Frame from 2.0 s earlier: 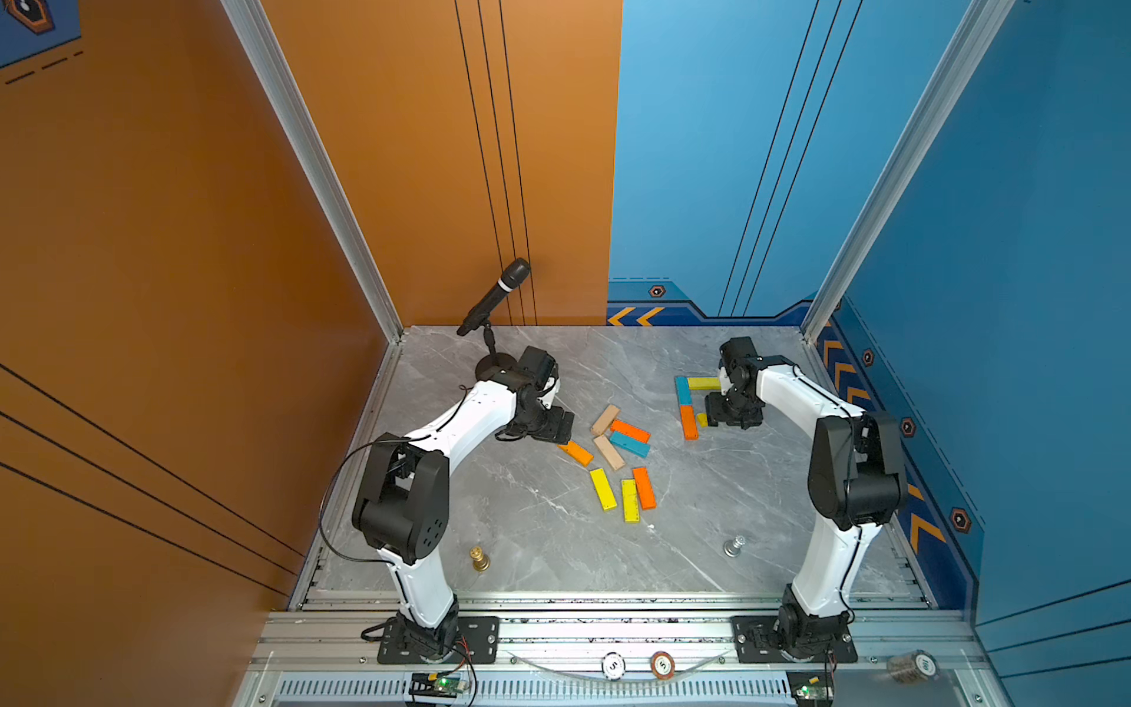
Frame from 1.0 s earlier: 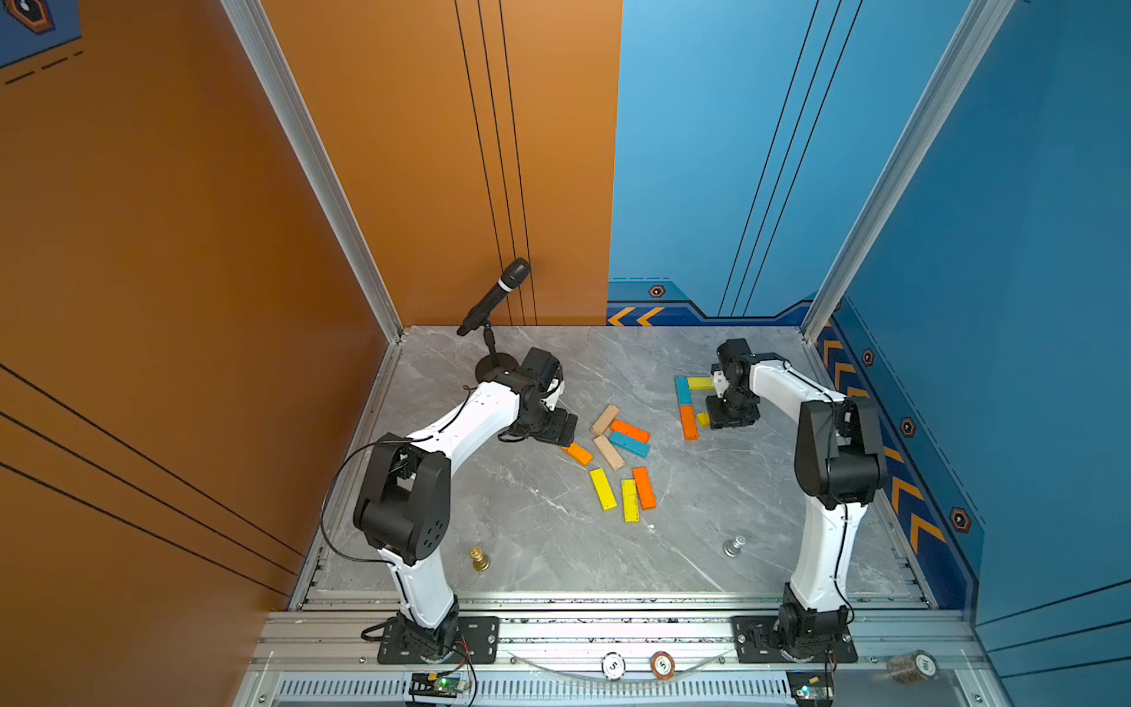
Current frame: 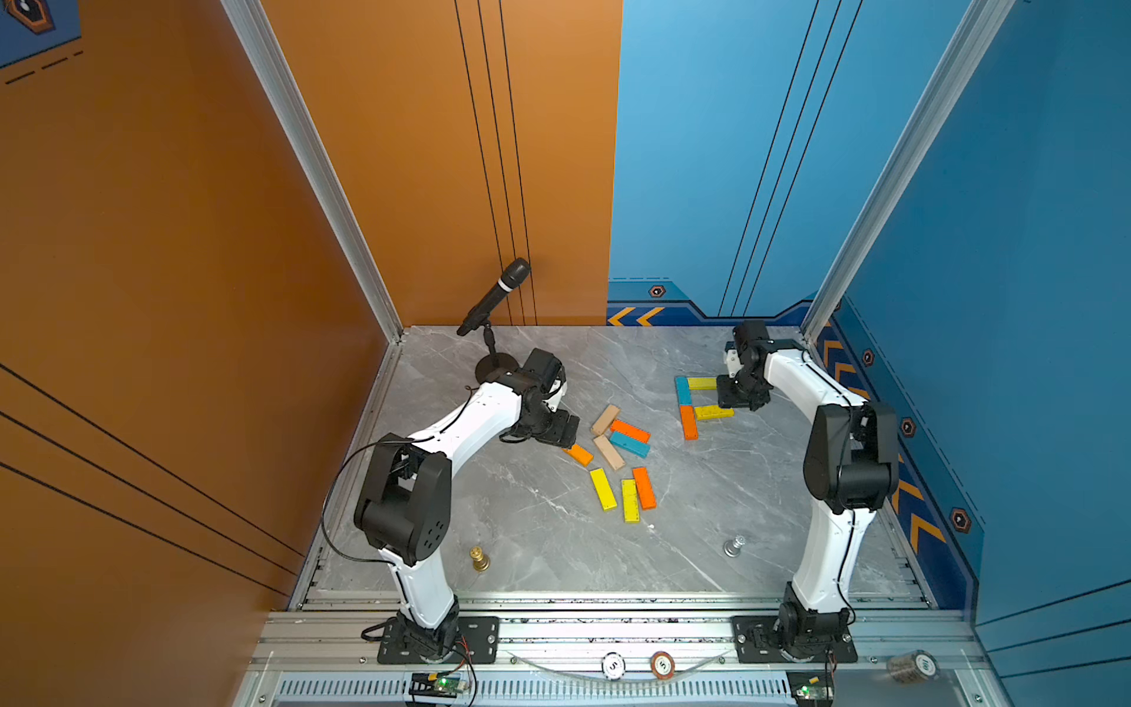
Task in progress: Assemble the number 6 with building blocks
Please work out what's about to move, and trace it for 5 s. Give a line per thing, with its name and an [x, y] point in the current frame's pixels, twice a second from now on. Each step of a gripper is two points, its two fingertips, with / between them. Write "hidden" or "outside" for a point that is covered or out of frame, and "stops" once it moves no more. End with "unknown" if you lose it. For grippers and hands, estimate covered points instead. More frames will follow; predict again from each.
robot's left gripper: [537, 434]/[574, 442] [538, 435]/[574, 443] [538, 435]/[575, 444] [539, 436]/[575, 445] [539, 436]/[576, 445] [539, 437]/[576, 446] [539, 437]/[576, 446] [539, 437]/[576, 446] [531, 425]/[571, 432] [506, 415]/[548, 413] [497, 411]/[538, 405]
robot's right gripper: [720, 405]/[739, 405] [741, 413]/[763, 415] [738, 408]/[761, 407] [734, 411]/[759, 410] [733, 412]/[758, 411] [733, 412]/[758, 411] [732, 412]/[759, 411] [742, 398]/[771, 399] [676, 410]/[707, 411] [641, 461]/[667, 457] [635, 493]/[658, 487]

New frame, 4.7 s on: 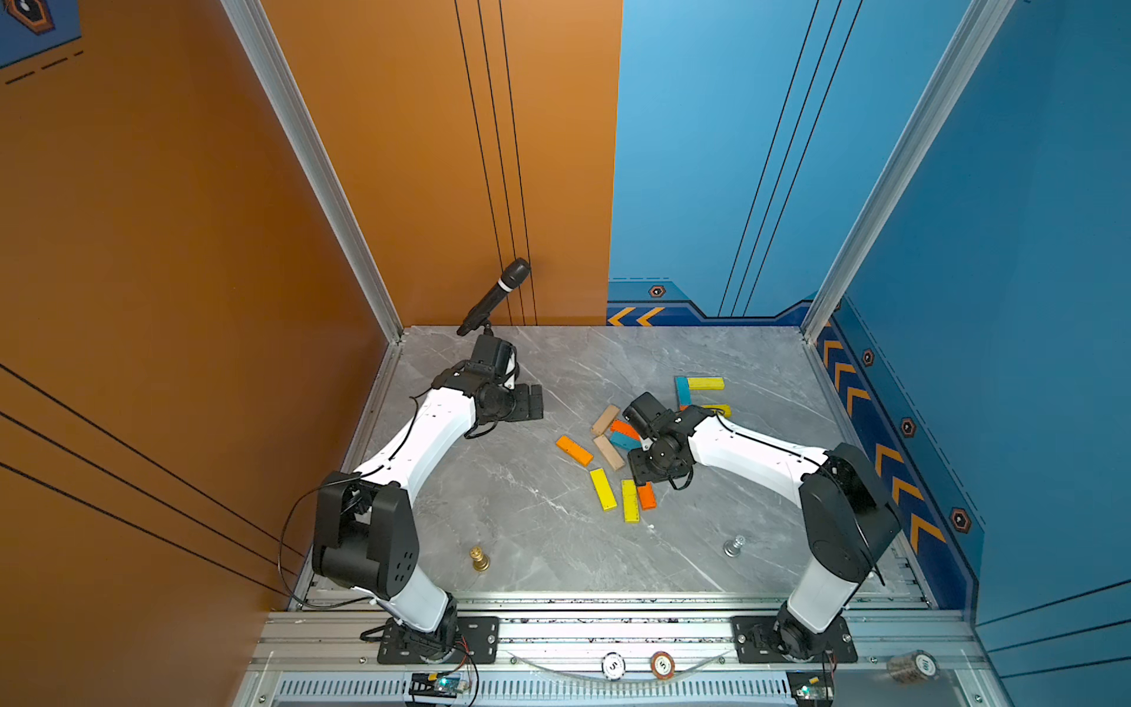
orange block: [645, 488] [645, 488] [657, 481] [688, 465] [718, 449] [727, 444] stops
robot's right gripper: [636, 477]/[661, 472] [637, 498]/[658, 492] [641, 502]/[658, 497] [658, 480]/[669, 478] [716, 449]/[728, 451] [725, 461]/[738, 462] [730, 454]/[743, 454] [727, 449]/[740, 448] [722, 445]/[743, 444] [736, 442]/[761, 447] [745, 470]/[767, 483]

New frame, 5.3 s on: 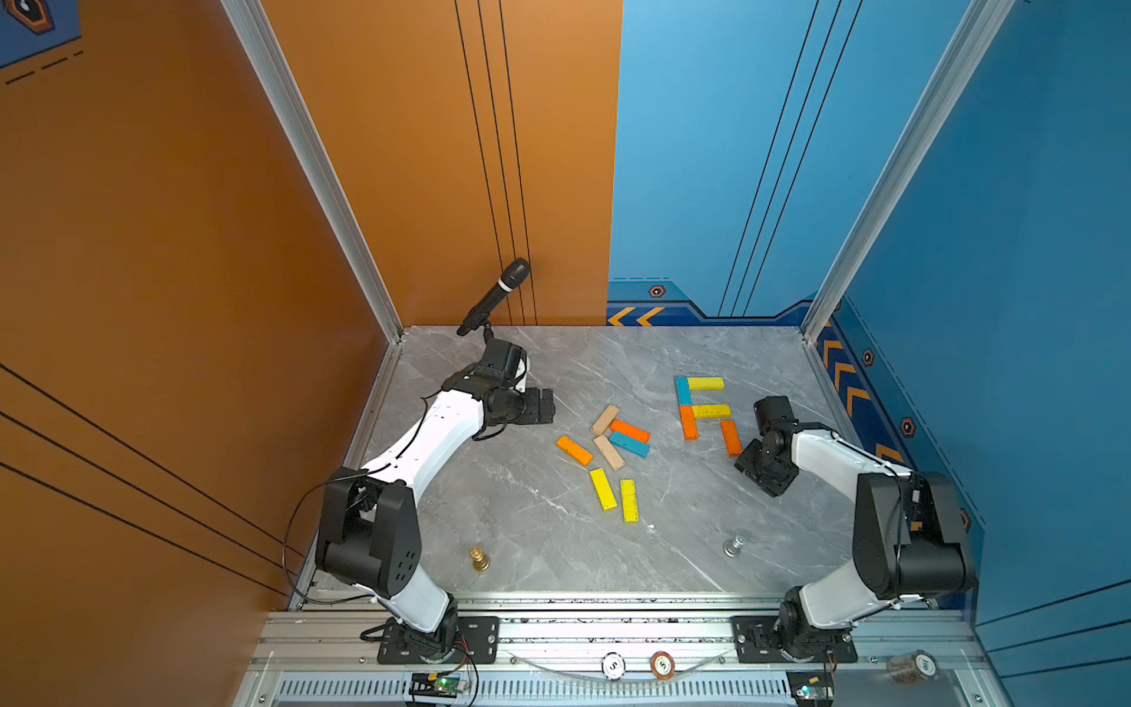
robot's right gripper: [743, 471]/[763, 487] [741, 464]/[758, 481] [739, 457]/[755, 475] [737, 454]/[755, 473] [736, 453]/[754, 472] [735, 451]/[755, 472] [707, 412]/[731, 425] [629, 430]/[651, 423] [631, 446]/[650, 435] [634, 455]/[651, 444] [632, 460]/[644, 451]

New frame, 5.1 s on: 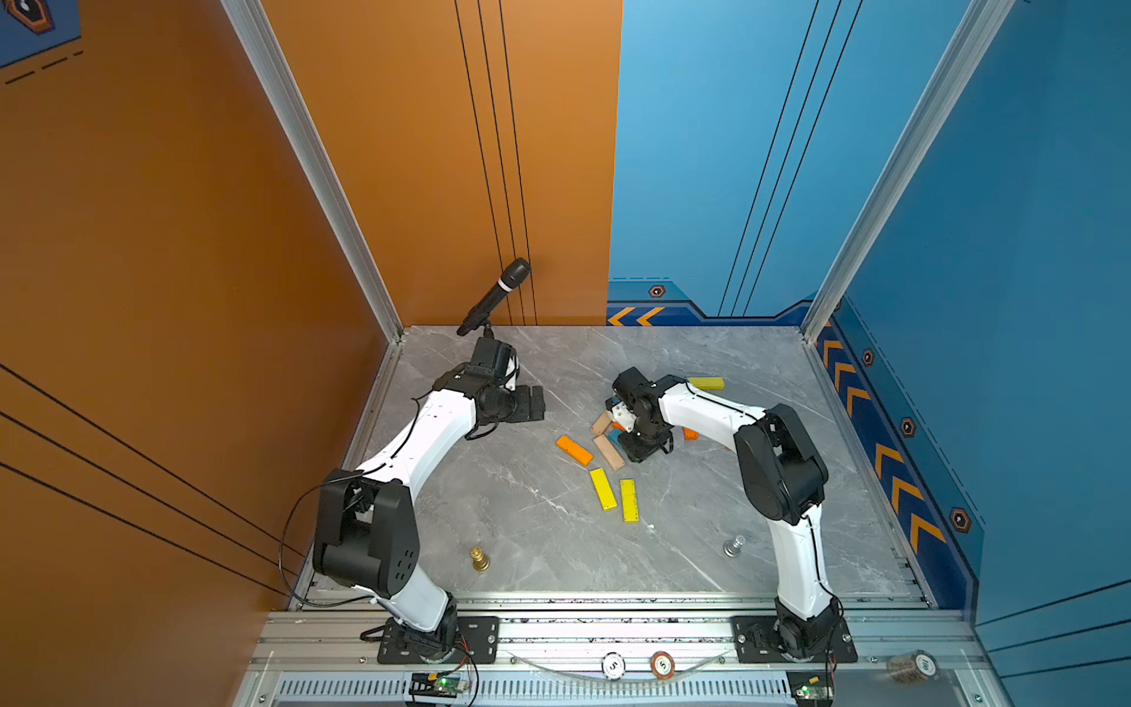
teal block: [631, 444] [647, 454] [665, 462] [679, 462] [682, 460] [682, 460] hidden [686, 460] [687, 460] hidden hidden
robot's right gripper: [632, 459]/[642, 452] [650, 470]/[660, 463] [672, 489]/[683, 483] [684, 487]/[701, 478] [702, 478]/[722, 473] [696, 461]/[719, 461] [666, 463]/[693, 469] [659, 467]/[682, 474] [660, 465]/[681, 471] [666, 462]/[685, 468] [671, 460]/[690, 465]

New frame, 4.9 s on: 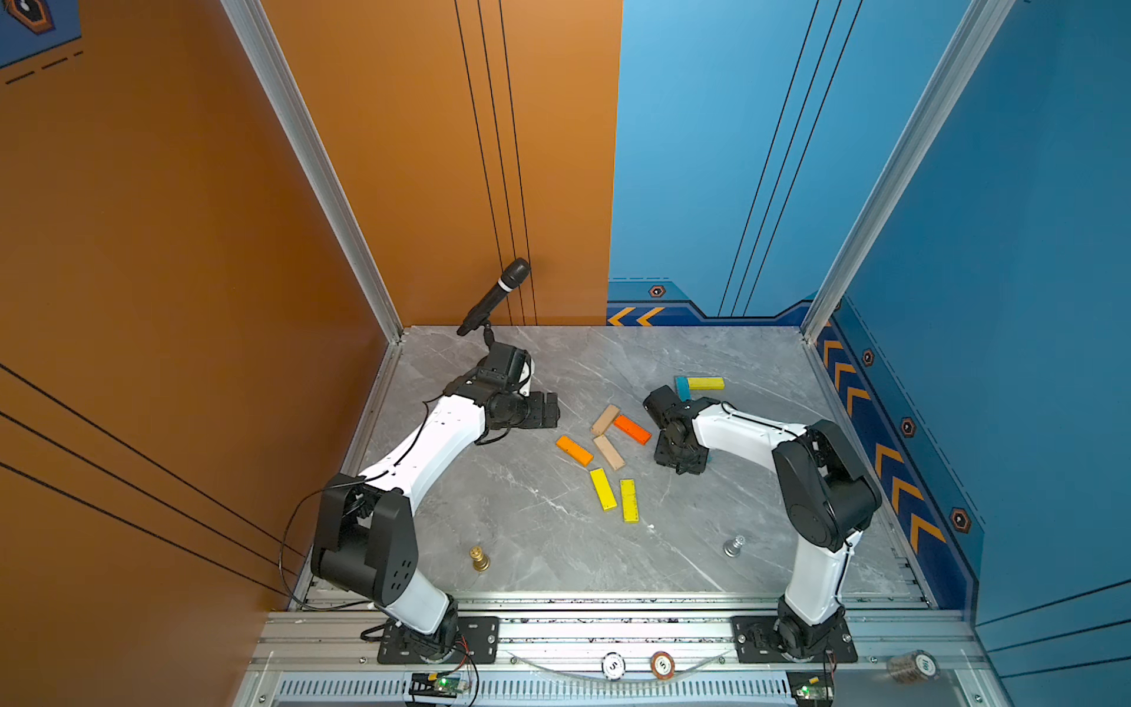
robot's left gripper: [519, 417]/[559, 415] [518, 417]/[559, 415] [518, 417]/[559, 415] [518, 417]/[559, 415] [518, 417]/[559, 415] [518, 417]/[559, 415] [518, 417]/[559, 415] [518, 417]/[559, 415] [515, 416]/[555, 414] [490, 410]/[531, 403] [488, 410]/[529, 403]
robot's right gripper: [669, 461]/[689, 466] [674, 458]/[694, 463] [679, 456]/[699, 461] [684, 454]/[703, 458] [687, 453]/[706, 457] [687, 452]/[706, 456] [685, 449]/[705, 453] [685, 443]/[706, 447] [669, 397]/[697, 399] [613, 415]/[638, 410] [624, 429]/[644, 420]

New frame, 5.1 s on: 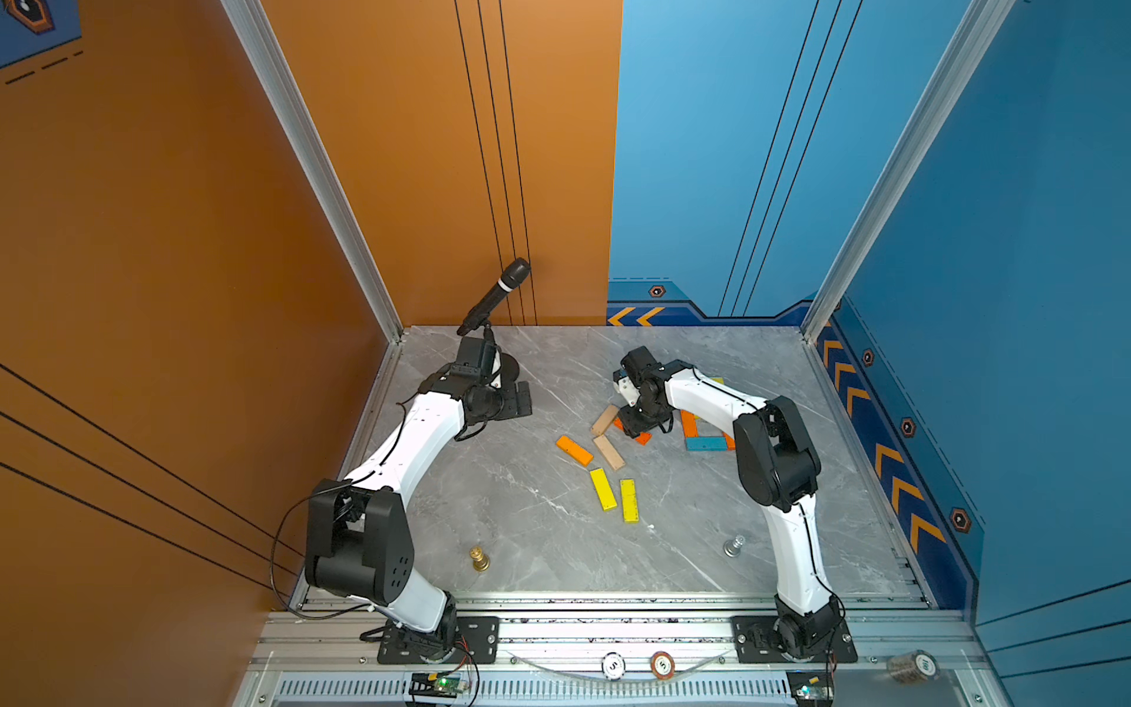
orange block: [631, 428] [634, 428] [634, 425] [634, 419] [635, 408] [644, 410] [651, 406] [641, 405] [633, 406] [626, 409] [622, 410]
robot's left gripper: [490, 411]/[531, 403] [506, 418]/[546, 415] [536, 422]/[577, 427] [555, 420]/[596, 430] [559, 412]/[598, 424] [577, 412]/[603, 422] [588, 420]/[609, 428] [595, 422]/[606, 425] [583, 416]/[594, 417] [565, 417]/[583, 418] [558, 409]/[581, 408]
robot's right gripper: [626, 432]/[645, 423] [632, 434]/[641, 429] [630, 434]/[639, 429] [631, 418]/[641, 415] [632, 413]/[643, 411] [641, 414]/[651, 414] [647, 410]/[658, 410] [641, 406]/[651, 406] [629, 412]/[639, 409] [627, 408]/[636, 404] [615, 413]/[622, 407]

